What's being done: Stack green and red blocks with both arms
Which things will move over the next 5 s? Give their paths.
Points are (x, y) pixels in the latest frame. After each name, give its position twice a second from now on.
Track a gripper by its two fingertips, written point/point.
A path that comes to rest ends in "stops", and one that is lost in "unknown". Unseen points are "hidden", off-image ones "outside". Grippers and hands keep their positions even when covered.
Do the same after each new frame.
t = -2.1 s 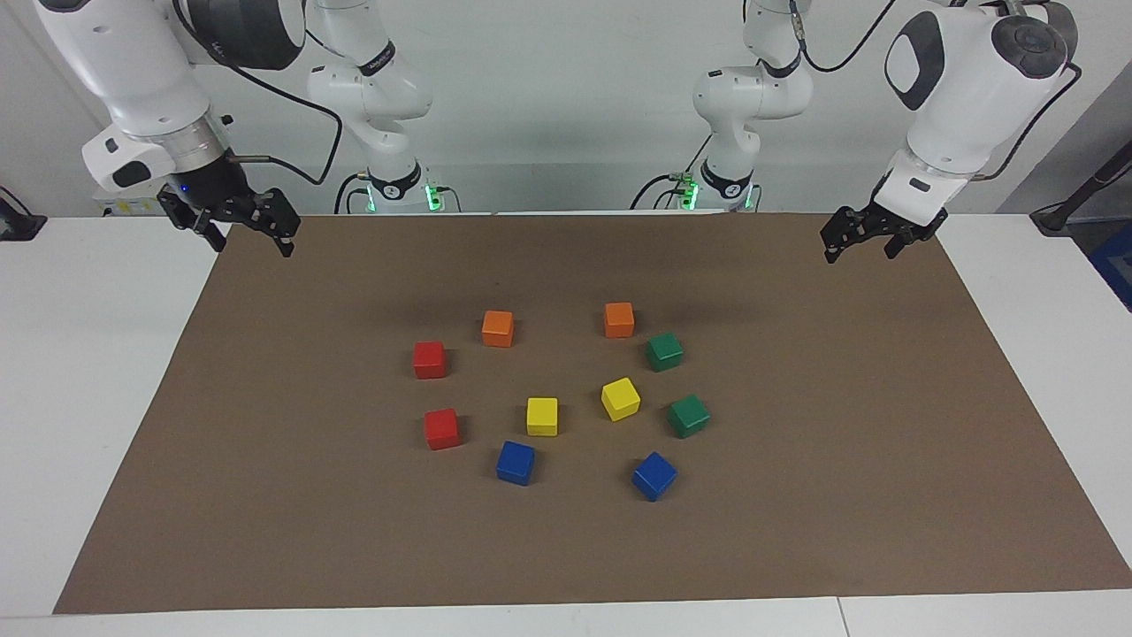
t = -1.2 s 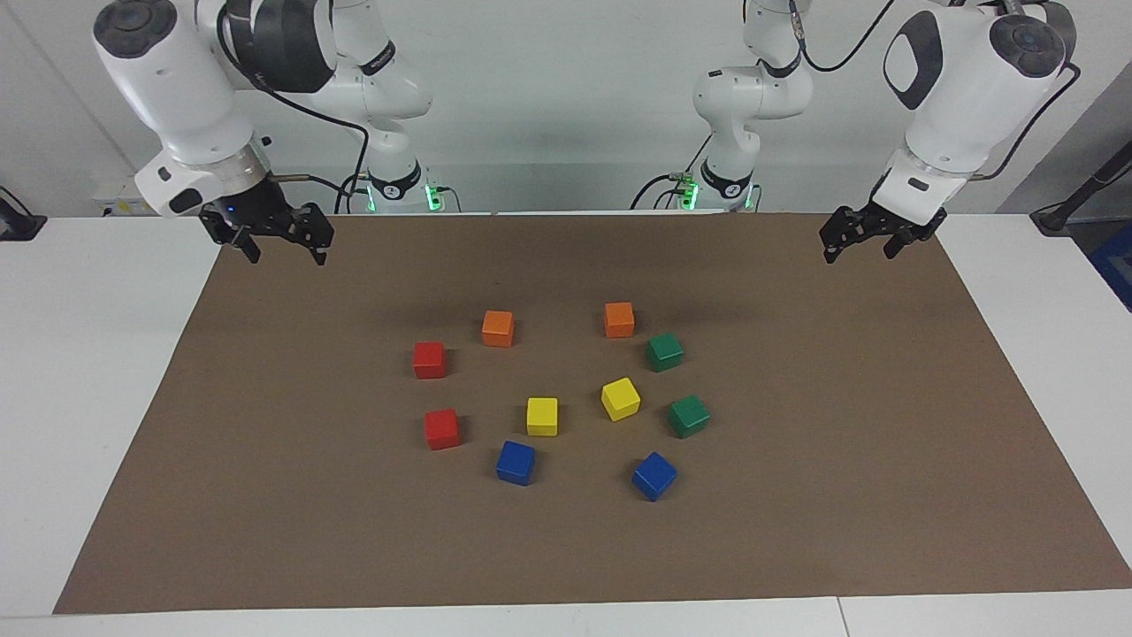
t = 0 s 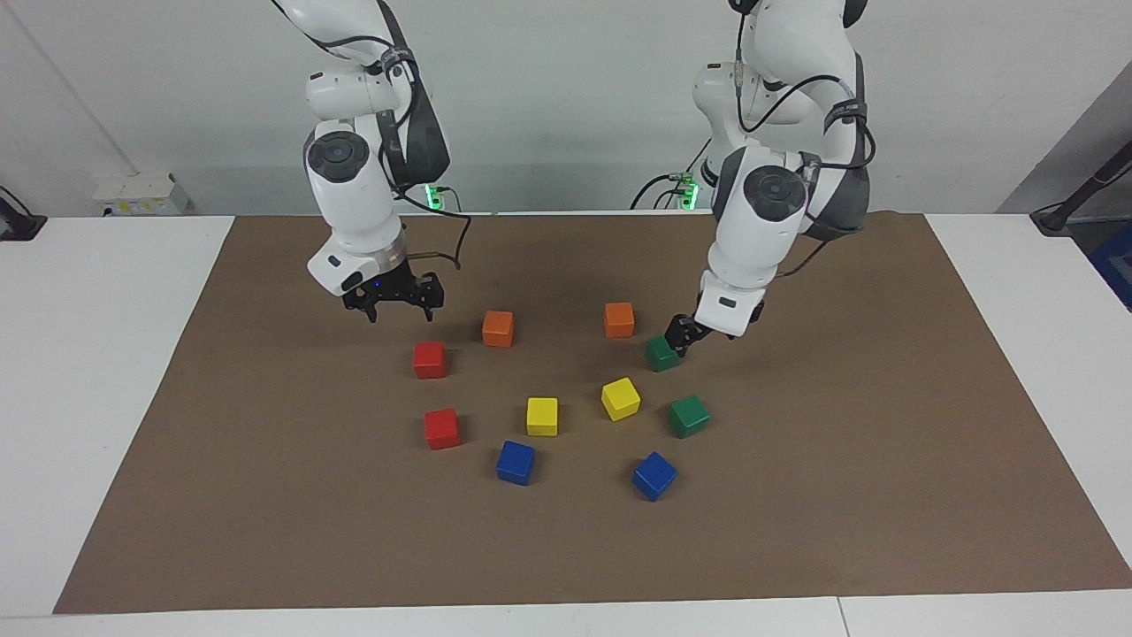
red block: (430, 359) (430, 359) (430, 359) (430, 359) (430, 359) (430, 359) (429, 359) (392, 366) (341, 374) (306, 382) (306, 388)
green block: (663, 350) (663, 350) (663, 350) (663, 350) (663, 350) (667, 352) (768, 348) (819, 356) (837, 368) (847, 377) (842, 376)
robot's left gripper: (683, 353)/(728, 337) (654, 361)/(695, 344) (652, 365)/(692, 348) (641, 363)/(681, 347) (639, 363)/(678, 347) (647, 360)/(670, 351) (754, 348)/(780, 342) (826, 359)/(851, 354) (831, 379)/(856, 374) stops
robot's right gripper: (375, 319)/(427, 318) (387, 347)/(437, 346) (390, 355)/(440, 354) (401, 356)/(449, 355) (403, 356)/(451, 354) (404, 359)/(452, 357) (412, 360)/(446, 359) (402, 362)/(430, 362) (314, 372)/(344, 371) (290, 381)/(319, 380) (292, 386)/(321, 385)

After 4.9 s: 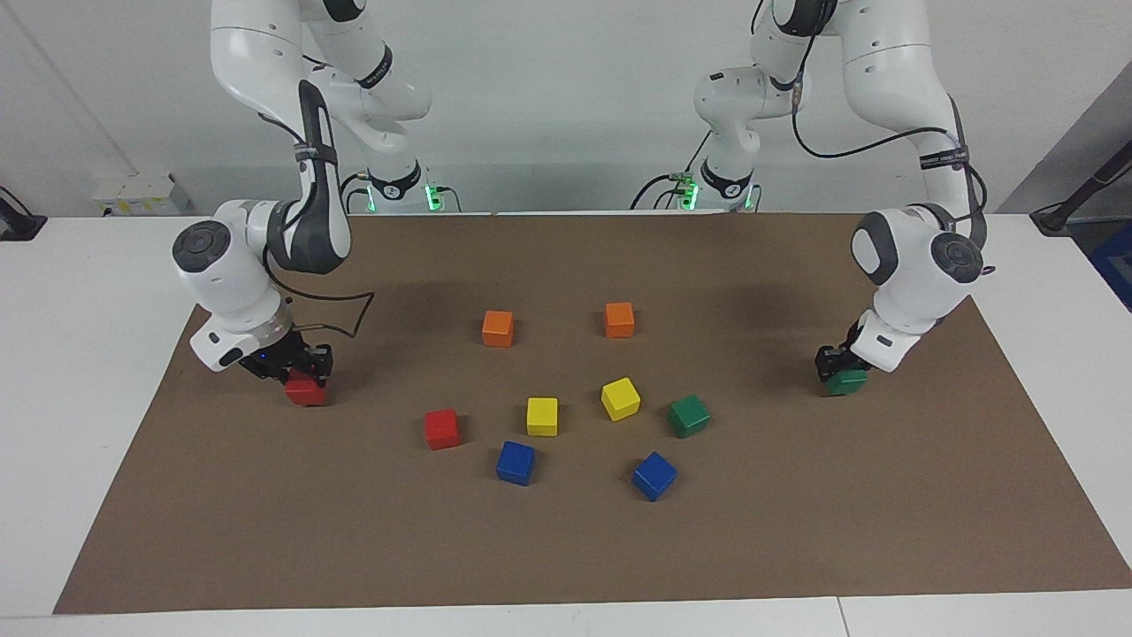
robot's left gripper: (825, 379)/(850, 376) (817, 377)/(842, 374) (814, 376)/(840, 374) (806, 374)/(848, 371) (806, 384)/(853, 380) (744, 405)/(791, 393) (691, 428)/(735, 410) (680, 432)/(721, 410) (672, 427)/(713, 406) (667, 426)/(707, 406) (668, 428)/(703, 410)
robot's right gripper: (291, 385)/(321, 384) (293, 388)/(322, 387) (294, 390)/(323, 389) (295, 389)/(326, 388) (282, 387)/(334, 384) (346, 377)/(403, 371) (387, 407)/(443, 400) (403, 418)/(458, 412) (410, 430)/(463, 425) (416, 431)/(467, 426) (427, 431)/(457, 428)

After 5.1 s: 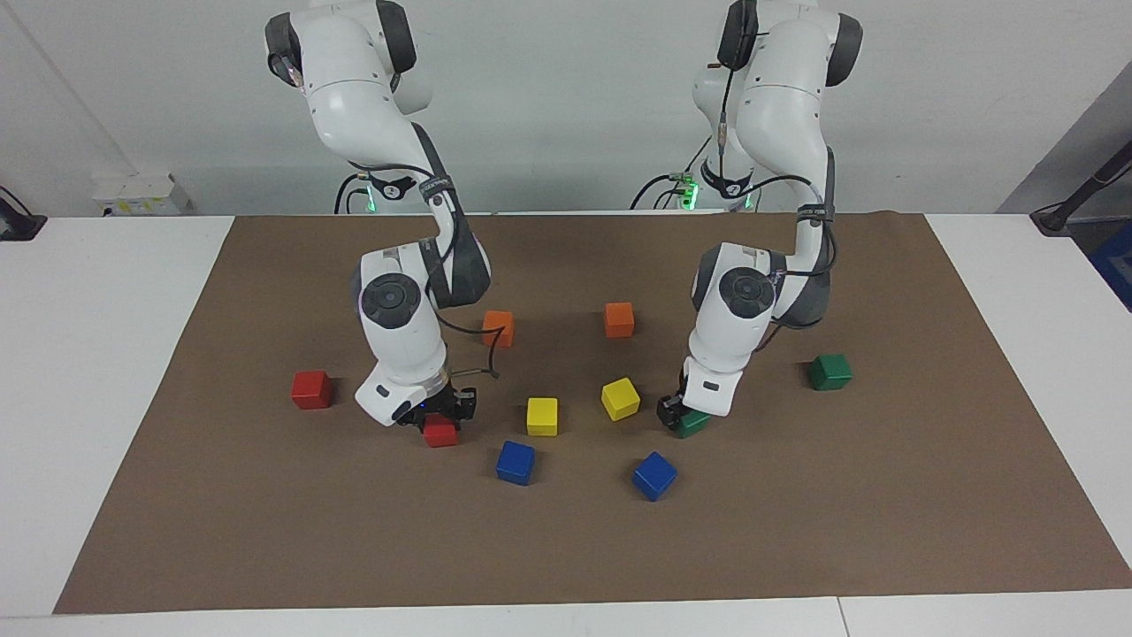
red block: (440, 428) (358, 395) (309, 378) (292, 375) stops
green block: (688, 416) (723, 399) (848, 360) (856, 360) (853, 358) (850, 356) stops
robot's left gripper: (670, 427)/(700, 412) (709, 407)/(734, 396) (826, 368)/(855, 365) (830, 363)/(858, 364) (832, 359)/(861, 361) (831, 358)/(859, 359) (829, 360)/(857, 360) (828, 359)/(855, 359) (826, 360)/(854, 360) (826, 360)/(853, 360) (815, 356)/(861, 356)
robot's right gripper: (424, 429)/(454, 427) (340, 392)/(372, 393) (295, 377)/(327, 378) (281, 378)/(311, 378) stops

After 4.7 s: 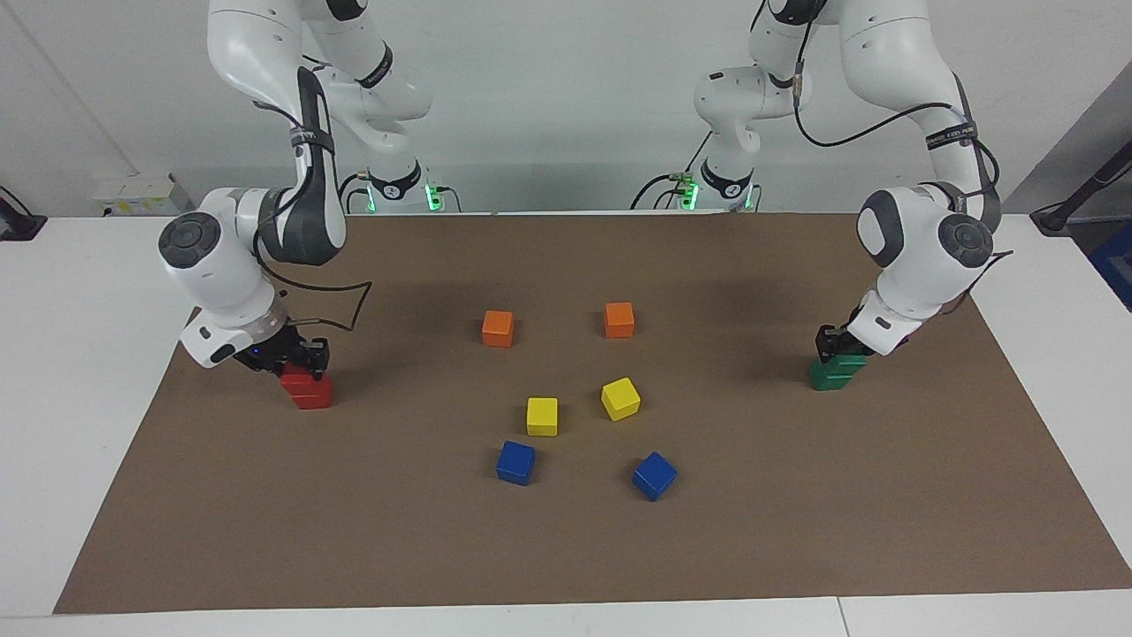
robot's left gripper: (825, 360)/(853, 360) (815, 356)/(862, 356) (839, 344)/(890, 343) (858, 284)/(913, 283) (857, 268)/(912, 267) stops
robot's right gripper: (286, 377)/(317, 376) (285, 378)/(316, 378) (283, 378)/(315, 378) (277, 376)/(322, 375) (264, 366)/(319, 365) (233, 299)/(296, 298) (237, 262)/(302, 258) (237, 247)/(304, 244) (235, 234)/(300, 232) stops

